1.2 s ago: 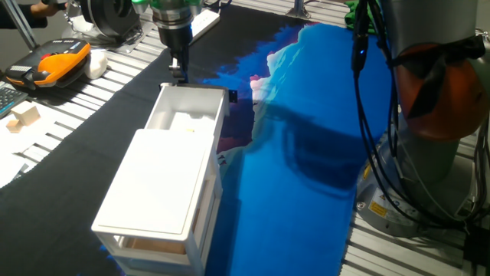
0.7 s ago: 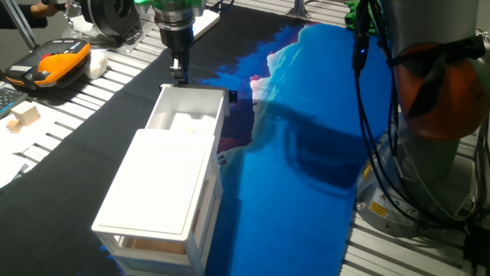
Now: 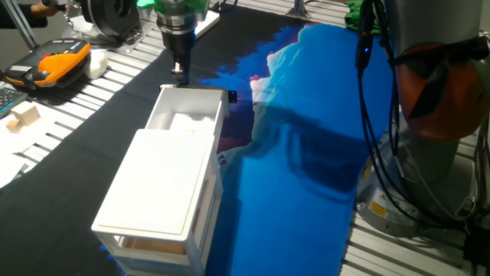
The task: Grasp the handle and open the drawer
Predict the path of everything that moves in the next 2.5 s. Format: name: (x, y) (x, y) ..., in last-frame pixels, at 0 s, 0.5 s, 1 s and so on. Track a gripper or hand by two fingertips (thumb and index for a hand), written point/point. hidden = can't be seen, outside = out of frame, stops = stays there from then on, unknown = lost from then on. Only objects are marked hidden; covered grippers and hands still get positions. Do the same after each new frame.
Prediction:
human hand: (56, 8)/(64, 7) (55, 8)/(63, 6) (55, 5)/(62, 4) (53, 2)/(61, 1) stops
gripper: (184, 87)/(184, 85) (183, 88)/(185, 83) (183, 84)/(185, 78) (184, 77)/(186, 71) (190, 68)/(190, 68) (194, 66)/(194, 66)

